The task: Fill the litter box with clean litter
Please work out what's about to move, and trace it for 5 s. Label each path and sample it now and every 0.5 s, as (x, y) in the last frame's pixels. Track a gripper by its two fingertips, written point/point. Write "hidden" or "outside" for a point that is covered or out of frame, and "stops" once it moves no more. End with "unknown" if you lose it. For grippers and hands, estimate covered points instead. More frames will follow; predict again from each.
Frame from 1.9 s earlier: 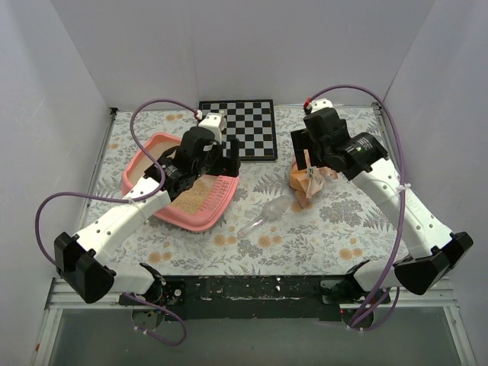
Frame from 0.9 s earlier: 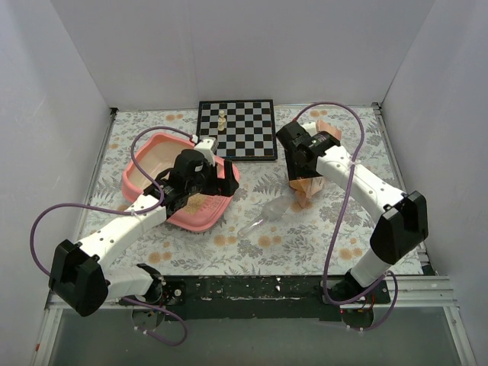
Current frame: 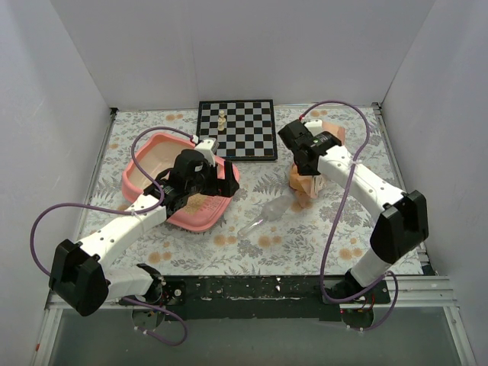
orange paper litter bag: (317, 162) (317, 162) (317, 162) (317, 162) (317, 162) (316, 162) (313, 161) (309, 158) (303, 164) (292, 178) (289, 196)
clear plastic scoop: (268, 214) (268, 214) (268, 214) (268, 214) (268, 214) (268, 214) (268, 214) (268, 214) (268, 214) (265, 217) (261, 222)
long gold bag clip: (313, 176) (322, 211) (320, 233) (320, 237) (321, 239) (321, 239) (321, 239) (321, 239) (321, 239) (321, 239) (324, 246)
robot's left gripper: (214, 182)/(238, 185) (213, 182)/(238, 185) (214, 184)/(239, 188) (214, 186)/(238, 190) (216, 189)/(240, 192) (216, 190)/(240, 193) (216, 191)/(240, 194) (216, 191)/(240, 194) (216, 191)/(240, 194) (212, 175)/(237, 179) (222, 173)/(246, 176)
robot's right gripper: (315, 171)/(315, 171) (327, 206)/(327, 206) (325, 235)/(325, 235) (315, 212)/(338, 221) (320, 164)/(340, 174) (307, 163)/(324, 173) (302, 155)/(313, 161) (304, 152)/(307, 152) (288, 151)/(288, 151) (283, 186)/(283, 186) (290, 226)/(290, 226)

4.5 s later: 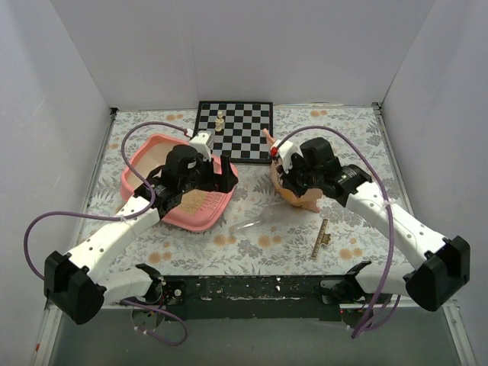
orange paper litter bag: (292, 178) (289, 196) (286, 214) (286, 215) (286, 215) (288, 216) (290, 221) (288, 223) (288, 222) (286, 220) (284, 210)
clear plastic scoop: (265, 217) (261, 222) (258, 227) (258, 227) (258, 227) (258, 227) (255, 229) stops
long gold bag clip: (321, 239) (324, 246) (327, 253) stops
robot's left gripper: (212, 176)/(237, 180) (221, 173)/(245, 176) (240, 182)/(260, 193) (242, 164)/(254, 192) (265, 168)/(269, 199) (273, 193)/(273, 195) (260, 200)/(261, 201) (257, 205)/(257, 206) (257, 204)/(258, 206) (256, 207)/(257, 208) (250, 192)/(250, 194)
robot's right gripper: (282, 185)/(282, 185) (290, 225)/(290, 225) (291, 231)/(291, 231) (290, 231)/(290, 231) (290, 232)/(290, 232) (294, 229)/(294, 229) (308, 203)/(323, 192) (299, 210)/(313, 198) (290, 230)/(302, 217) (298, 214)/(298, 214) (302, 182)/(302, 182)

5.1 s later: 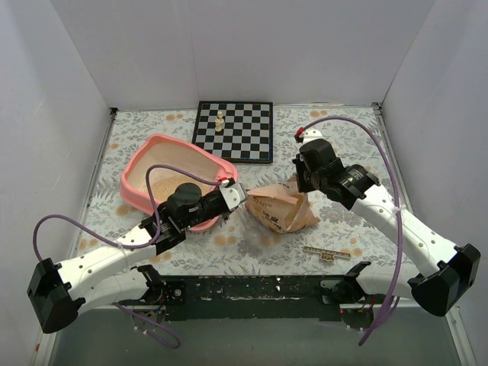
clear plastic scoop: (252, 230) (252, 230) (252, 230) (252, 230) (252, 230) (252, 230) (252, 230) (256, 232) (260, 229) (252, 215) (236, 195)
robot's left gripper: (249, 190)/(250, 192) (254, 188)/(255, 190) (253, 177)/(262, 196) (218, 161)/(236, 175) (184, 172)/(204, 172) (179, 184)/(197, 182) (182, 180)/(200, 179) (182, 179)/(200, 178) (188, 176)/(205, 175) (211, 173)/(220, 173) (225, 184)/(222, 184)
robot's right gripper: (301, 179)/(301, 179) (313, 167)/(331, 164) (298, 209)/(313, 199) (274, 252)/(281, 236) (235, 250)/(248, 235) (228, 228)/(242, 219) (235, 223)/(246, 217) (244, 221)/(244, 221) (247, 222)/(247, 222) (240, 205)/(240, 205) (229, 195)/(229, 195)

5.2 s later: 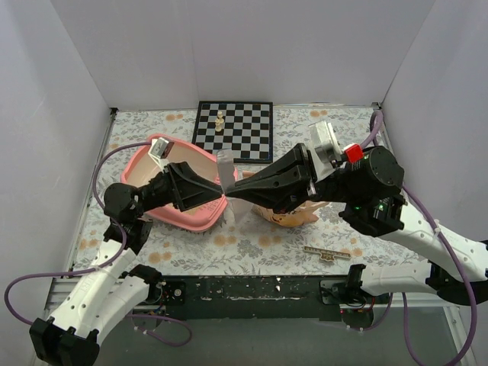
clear plastic scoop: (231, 189) (221, 185) (208, 185) (212, 190) (219, 189) (218, 188) (219, 193) (235, 168) (243, 160) (239, 187) (238, 203)
robot's left gripper: (225, 188)/(220, 191) (220, 189)/(212, 202) (214, 194)/(209, 204) (210, 192)/(205, 202) (209, 189)/(203, 203) (209, 191)/(202, 206) (206, 194)/(205, 197) (210, 188)/(209, 190) (224, 165)/(225, 165) (215, 192)/(216, 193) (217, 203)/(217, 205)
robot's right gripper: (227, 187)/(227, 187) (200, 183)/(200, 183) (198, 185)/(198, 185) (209, 193)/(209, 193) (214, 189)/(214, 189) (216, 188)/(216, 188) (216, 193)/(216, 193) (258, 200)/(262, 173) (262, 207)/(275, 194) (275, 215)/(287, 203) (273, 216)/(284, 203)

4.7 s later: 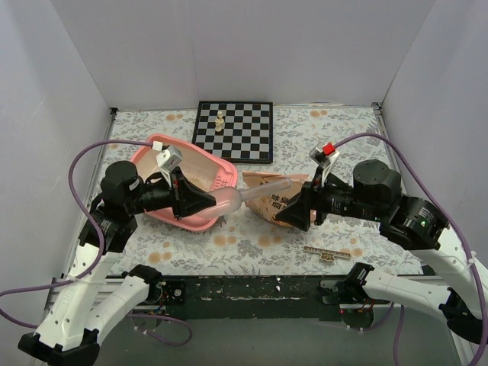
clear plastic scoop: (238, 198) (238, 207) (238, 207) (240, 207) (241, 208) (242, 209) (246, 206) (254, 201) (302, 182) (332, 192) (340, 199)
robot's left gripper: (215, 199)/(216, 200) (217, 205)/(218, 207) (217, 206)/(218, 208) (220, 206)/(221, 207) (222, 206)/(222, 208) (222, 206)/(223, 208) (223, 206)/(223, 207) (223, 199)/(226, 207) (237, 170)/(241, 178) (275, 181)/(279, 195) (285, 170)/(289, 188)
robot's right gripper: (276, 214)/(286, 202) (265, 213)/(275, 201) (255, 211)/(261, 204) (259, 212)/(263, 207) (261, 213)/(264, 209) (262, 211)/(266, 206) (264, 211)/(266, 208) (273, 204)/(276, 201) (320, 193)/(325, 191) (347, 205)/(353, 203) (356, 212)/(362, 210)

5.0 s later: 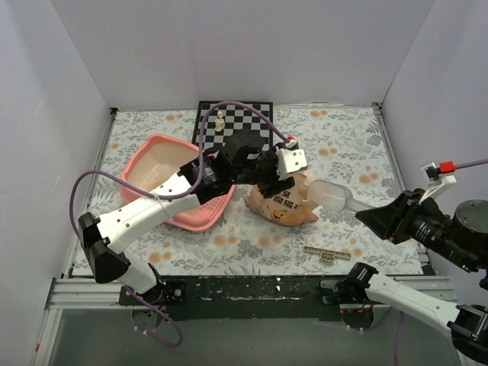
orange paper litter bag: (283, 197) (283, 197) (282, 199) (279, 203) (268, 207) (268, 212) (268, 214) (265, 220) (258, 227) (251, 231) (245, 234)
clear plastic scoop: (341, 199) (341, 201) (338, 201) (326, 201) (311, 204) (300, 200) (295, 205) (292, 208) hidden hidden hidden
robot's left gripper: (286, 169)/(291, 186) (285, 163)/(289, 182) (272, 174)/(272, 176) (259, 189)/(259, 191) (249, 195)/(250, 196) (249, 203)/(249, 205) (248, 207)/(249, 209) (250, 221)/(250, 223) (241, 226)/(242, 227) (240, 229)/(241, 230) (231, 237)/(232, 238)
robot's right gripper: (357, 212)/(362, 211) (356, 213)/(362, 212) (355, 214)/(360, 212) (335, 209)/(342, 207) (319, 210)/(326, 208) (304, 202)/(311, 200) (297, 207)/(304, 205) (297, 209)/(303, 207) (283, 219)/(287, 218) (271, 224)/(273, 224) (259, 231)/(260, 230)

